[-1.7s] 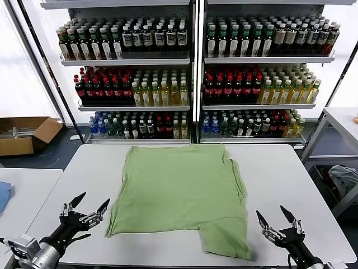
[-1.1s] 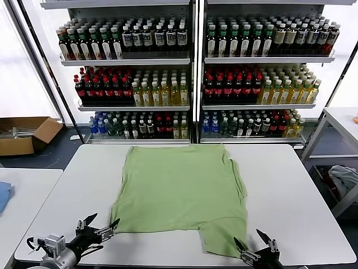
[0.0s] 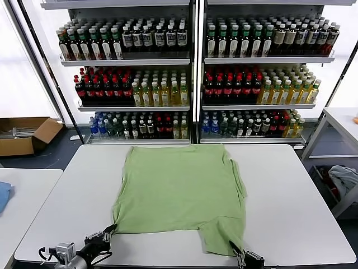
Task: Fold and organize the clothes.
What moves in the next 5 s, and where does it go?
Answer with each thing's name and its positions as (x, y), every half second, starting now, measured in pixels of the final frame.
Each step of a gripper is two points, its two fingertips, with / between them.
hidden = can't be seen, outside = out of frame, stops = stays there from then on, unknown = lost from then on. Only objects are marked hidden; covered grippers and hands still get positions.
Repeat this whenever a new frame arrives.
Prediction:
green polo shirt: (182, 193) (181, 197) (181, 198) (182, 187) (182, 183) (182, 182) (182, 182) (182, 182) (183, 182) (182, 185) (180, 196)
robot's left gripper: (114, 226)/(115, 226) (109, 222)/(110, 222) (104, 217)/(105, 217) (113, 201)/(115, 201) (120, 184)/(121, 184) (117, 184)/(123, 184) (106, 191)/(123, 192) (107, 201)/(126, 201) (116, 204)/(125, 204) (120, 207)/(121, 207) (110, 221)/(111, 221)
robot's right gripper: (231, 242)/(229, 242) (229, 247)/(227, 248) (230, 231)/(228, 232) (234, 199)/(233, 199) (230, 184)/(229, 184) (231, 179)/(224, 180) (250, 182)/(232, 183) (248, 200)/(231, 203) (237, 206)/(231, 207) (235, 209)/(234, 209) (238, 223)/(236, 223)

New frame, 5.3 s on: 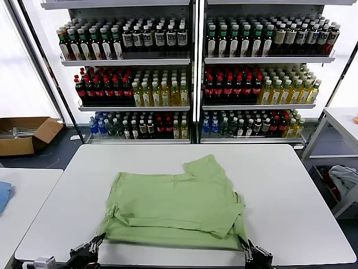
green polo shirt: (178, 207) (178, 210) (178, 214) (178, 214) (178, 214) (178, 214) (178, 214) (178, 214) (177, 215) (177, 216) (177, 225)
robot's left gripper: (102, 235)/(104, 235) (87, 232)/(101, 233) (91, 207)/(112, 211) (109, 185)/(126, 190) (114, 174)/(130, 178) (113, 176)/(129, 179) (118, 180)/(128, 182) (125, 181)/(126, 181) (124, 171)/(125, 171) (117, 180)/(118, 181) (110, 206)/(113, 207)
robot's right gripper: (242, 237)/(239, 237) (255, 226)/(239, 229) (254, 187)/(233, 192) (231, 166)/(214, 170) (225, 161)/(210, 164) (219, 163)/(206, 166) (211, 169)/(207, 169) (208, 168)/(207, 168) (210, 161)/(209, 161) (222, 177)/(221, 177) (238, 203)/(234, 204)

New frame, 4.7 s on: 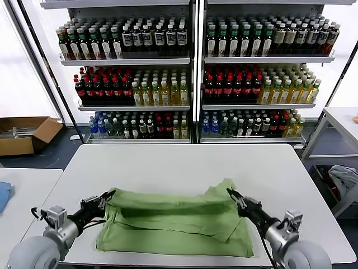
green polo shirt: (177, 223) (177, 227) (178, 229) (178, 229) (178, 229) (156, 225) (122, 217) (127, 217) (133, 221) stops
robot's left gripper: (113, 192)/(114, 192) (103, 206)/(110, 210) (91, 207)/(112, 211) (102, 222)/(120, 223) (112, 228)/(116, 228) (96, 218)/(98, 218) (47, 183)/(48, 183) (104, 185)/(105, 185) (144, 207)/(147, 208) (151, 208)/(167, 211) (116, 199)/(137, 200)
robot's right gripper: (228, 191)/(227, 191) (253, 200)/(245, 201) (308, 191)/(285, 191) (328, 192)/(303, 190) (333, 189)/(308, 187) (333, 185)/(308, 183) (326, 182)/(301, 180) (323, 184)/(298, 182) (322, 184)/(297, 183) (317, 183)/(294, 182) (313, 186)/(289, 185)

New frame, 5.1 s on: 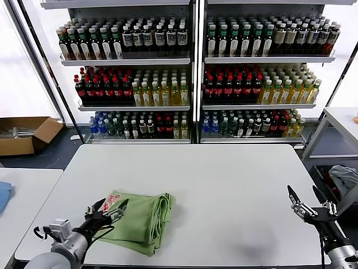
green polo shirt: (134, 221) (134, 221) (135, 221) (118, 218) (66, 206) (62, 202) (101, 206) (120, 210) (139, 213) (147, 214) (149, 214)
robot's left gripper: (107, 199)/(128, 200) (98, 206)/(119, 207) (104, 210)/(115, 210) (104, 211)/(106, 211) (33, 190)/(35, 189) (33, 173)/(35, 173) (114, 191)/(116, 192) (160, 197)/(165, 197) (155, 192)/(170, 189) (120, 186)/(139, 181) (115, 192)/(134, 185)
robot's right gripper: (312, 186)/(288, 185) (317, 186)/(293, 185) (322, 181)/(297, 180) (328, 180)/(303, 178) (322, 179)/(298, 177) (320, 181)/(296, 178) (319, 182)/(294, 180) (302, 186)/(278, 185) (253, 194)/(232, 196) (198, 211)/(180, 216) (178, 216)/(171, 219)

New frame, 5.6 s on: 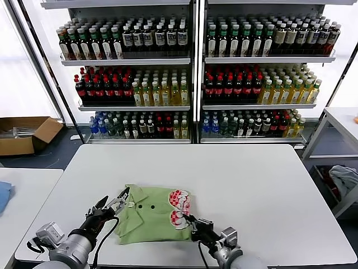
green polo shirt: (155, 215) (177, 214) (190, 214) stops
robot's left gripper: (109, 197)/(129, 189) (109, 200)/(129, 191) (106, 201)/(126, 192) (106, 202)/(126, 193) (107, 200)/(126, 192) (104, 202)/(124, 193) (99, 197)/(119, 189) (94, 190)/(116, 184) (90, 182)/(114, 180) (89, 180)/(112, 178) (84, 180)/(108, 178)
robot's right gripper: (183, 214)/(181, 215) (217, 212)/(215, 212) (234, 202)/(222, 206) (215, 197)/(196, 203) (204, 192)/(185, 199) (185, 196)/(165, 205) (190, 182)/(169, 190) (245, 167)/(222, 171) (283, 180)/(258, 182) (297, 188)/(270, 189) (305, 195)/(278, 195)

